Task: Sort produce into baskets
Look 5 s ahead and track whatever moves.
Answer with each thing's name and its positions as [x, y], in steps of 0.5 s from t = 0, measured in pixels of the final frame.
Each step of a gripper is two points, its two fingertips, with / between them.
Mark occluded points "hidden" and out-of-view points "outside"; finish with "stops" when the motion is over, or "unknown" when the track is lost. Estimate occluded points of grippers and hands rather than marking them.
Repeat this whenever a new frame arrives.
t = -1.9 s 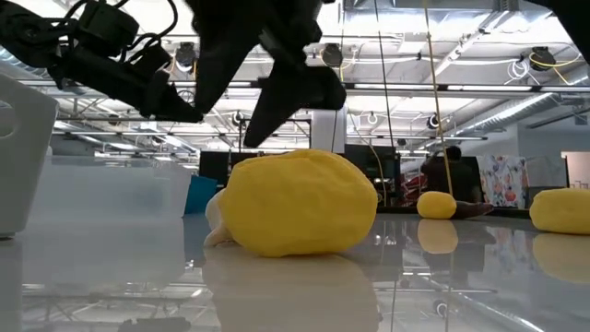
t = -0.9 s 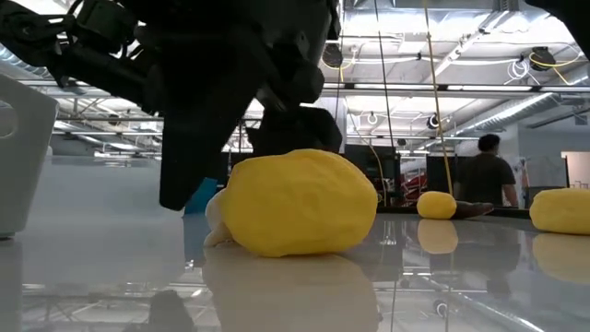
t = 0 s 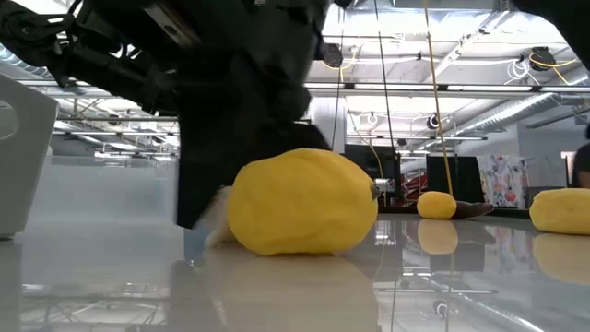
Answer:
large yellow lemon: [301, 202] [313, 203] [317, 202] stops
white garlic bulb: [232, 215] [236, 214] [240, 214] [243, 215] [243, 215] [243, 215] [243, 215] [244, 215] [245, 215] [231, 192] [211, 169]
robot's left gripper: [202, 115]/[206, 112] [202, 115]/[206, 112] [202, 115]/[206, 112] [202, 115]/[206, 112] [202, 115]/[206, 112] [202, 115]/[206, 112] [202, 115]/[206, 112] [202, 115]/[206, 112] [202, 115]/[206, 112] [202, 115]/[206, 112] [185, 118]/[195, 119]
robot's right gripper: [189, 219]/[221, 230] [199, 214]/[201, 215] [200, 205]/[201, 206] [219, 142]/[230, 152] [229, 111]/[249, 125] [186, 147]/[252, 175] [192, 216]/[268, 225] [204, 220]/[282, 227] [218, 221]/[276, 226] [230, 213]/[253, 216] [190, 148]/[202, 151]

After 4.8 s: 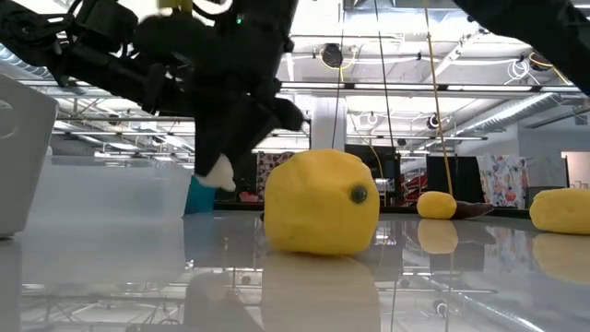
white garlic bulb: [218, 170] [201, 168] [184, 166] [174, 165] hidden hidden hidden hidden hidden hidden hidden
dark oblong vegetable: [281, 216] [281, 216] [281, 216] [281, 216] [281, 216] [281, 216] [281, 216] [281, 216] [281, 216] [281, 216] [263, 182]
robot's left gripper: [202, 115]/[206, 112] [153, 120]/[168, 124] [144, 123]/[160, 127] [153, 126]/[167, 130] [181, 129]/[190, 130] [207, 108]/[212, 101] [267, 106]/[268, 95] [306, 165]/[304, 160] [297, 201]/[300, 200] [290, 215]/[293, 216] [286, 218]/[287, 219]
robot's right gripper: [207, 170]/[222, 174] [165, 127]/[176, 130] [178, 139]/[186, 142] [168, 155]/[182, 159] [233, 133]/[247, 138] [327, 91]/[330, 99] [384, 74]/[385, 88] [372, 103]/[372, 128] [363, 120]/[362, 141] [364, 125]/[363, 145] [364, 125]/[363, 145]

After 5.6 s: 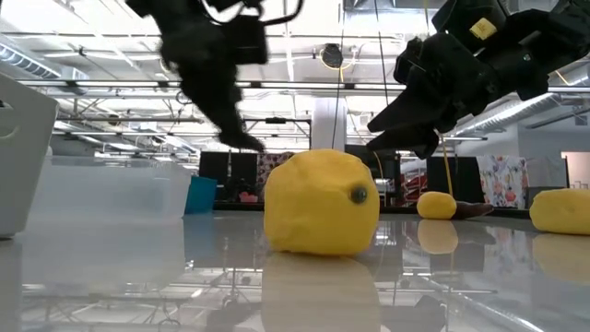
dark oblong vegetable: [242, 141] [202, 164] [163, 187] [131, 205] stops
dark purple eggplant: hidden hidden hidden hidden hidden hidden hidden hidden hidden [523, 160] [365, 65]
robot's left gripper: [238, 144]/[236, 142] [149, 132]/[148, 133] [136, 150]/[132, 152] [218, 117]/[215, 115] [328, 65]/[325, 59] [332, 102]/[332, 100] [333, 117]/[333, 115] [333, 117]/[333, 115] [330, 121]/[330, 120] [292, 52]/[294, 50] [252, 78]/[260, 76]
robot's right gripper: [367, 131]/[366, 150] [369, 135]/[368, 153] [370, 137]/[369, 155] [370, 137]/[370, 157] [436, 164]/[434, 180] [556, 136]/[547, 145] outside outside outside [538, 162]/[537, 161] [345, 53]/[346, 55]

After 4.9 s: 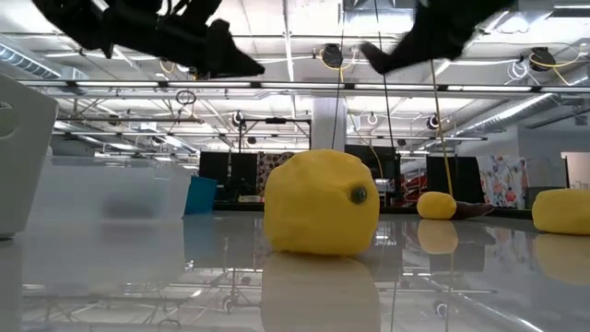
dark oblong vegetable: [131, 205] [131, 205] [131, 205] [122, 207] stops
dark purple eggplant: [390, 58] [264, 91] [138, 124] [152, 209] [140, 210] stops
robot's left gripper: [257, 72]/[263, 70] [246, 88]/[254, 87] [232, 102]/[240, 105] [232, 100]/[241, 103] [236, 100]/[245, 102] [256, 92]/[249, 83] [225, 110]/[223, 100] [225, 94]/[222, 84] [226, 95]/[223, 86] stops
robot's right gripper: [378, 69]/[379, 70] [231, 46]/[234, 49] [137, 134]/[142, 136] [148, 132]/[166, 139] [336, 108]/[330, 127] [578, 82]/[540, 104] outside outside outside outside outside

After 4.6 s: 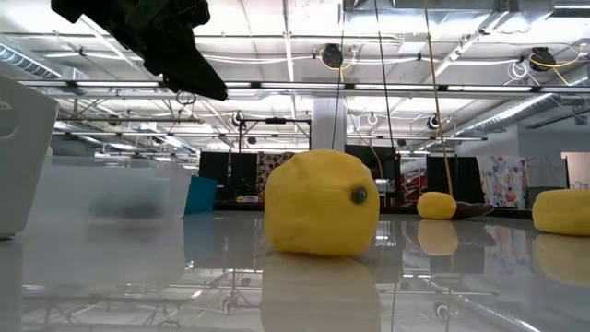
dark oblong vegetable: [118, 207] [118, 207] [118, 207] [118, 207] [118, 207] [118, 207] [173, 207] [190, 207] [192, 207] [192, 207] [145, 208]
dark purple eggplant: [140, 210] [140, 210] [140, 210] [142, 210] [143, 210] [145, 209] [204, 212] [219, 213] [219, 213] [219, 213] [174, 213]
reddish sweet potato: hidden hidden [496, 115] [363, 143] [230, 171] [98, 199] [147, 208] [157, 212] [157, 213] [157, 213] [107, 213]
translucent plastic basket: [109, 189] [109, 189] [109, 189] [109, 189] [109, 189] [109, 189] [158, 191] [177, 193] [179, 193] [179, 193] [134, 191]
robot's left gripper: [226, 97]/[225, 89] [226, 97]/[225, 89] [227, 98]/[227, 91] [196, 113]/[201, 118] [179, 113]/[183, 122] [177, 112]/[182, 121] [176, 115]/[181, 124] [181, 118]/[185, 126] [204, 134]/[208, 134] [145, 172]/[150, 172] [85, 183]/[88, 182]
robot's right gripper: outside outside [504, 130]/[504, 131] [251, 60]/[251, 62] [134, 133]/[137, 137] [132, 145]/[143, 157] [189, 121]/[198, 130] [313, 114]/[318, 115] [319, 144]/[325, 150] [313, 128]/[317, 135] [316, 125]/[318, 132]

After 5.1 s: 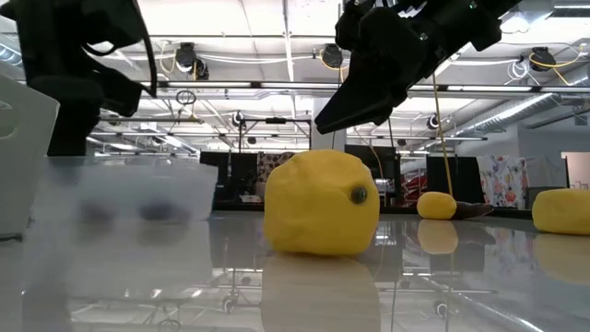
dark oblong vegetable: [134, 208] [100, 208] [98, 208] [96, 208] [96, 208] [96, 208] [96, 208] [96, 208] [96, 208] [83, 209] [70, 209]
dark purple eggplant: [163, 213] [137, 212] [135, 212] [134, 212] [134, 212] [134, 212] [134, 212] [134, 212] [134, 212] [113, 212] [91, 211]
reddish sweet potato: [95, 213] [53, 209] [52, 210] [52, 210] [52, 210] [52, 210] [52, 210] [52, 210] [52, 210] [42, 211] [33, 212]
long purple-brown sweet potato: [463, 210] [463, 210] [463, 210] [463, 210] [463, 210] [463, 210] [463, 210] [444, 191] [324, 130] [237, 105] [149, 80]
translucent plastic basket: [123, 191] [94, 190] [92, 190] [90, 190] [90, 190] [90, 190] [90, 190] [90, 190] [90, 190] [79, 190] [67, 189]
robot's left gripper: [72, 185]/[75, 183] [18, 185]/[22, 184] [63, 168]/[64, 164] [236, 65]/[238, 55] [248, 36]/[244, 24] [245, 32]/[239, 19] [243, 37]/[236, 24] [205, 50]/[199, 38] [168, 99]/[174, 96] [155, 100]/[165, 99] [147, 106]/[156, 108]
robot's right gripper: [316, 125]/[318, 132] [316, 125]/[318, 132] [316, 126]/[317, 132] [355, 139]/[359, 140] [397, 171]/[409, 172] [408, 196]/[434, 194] [420, 220]/[442, 216] [408, 192]/[419, 191] [295, 115]/[305, 125] [175, 54]/[187, 73] [96, 32]/[117, 51]

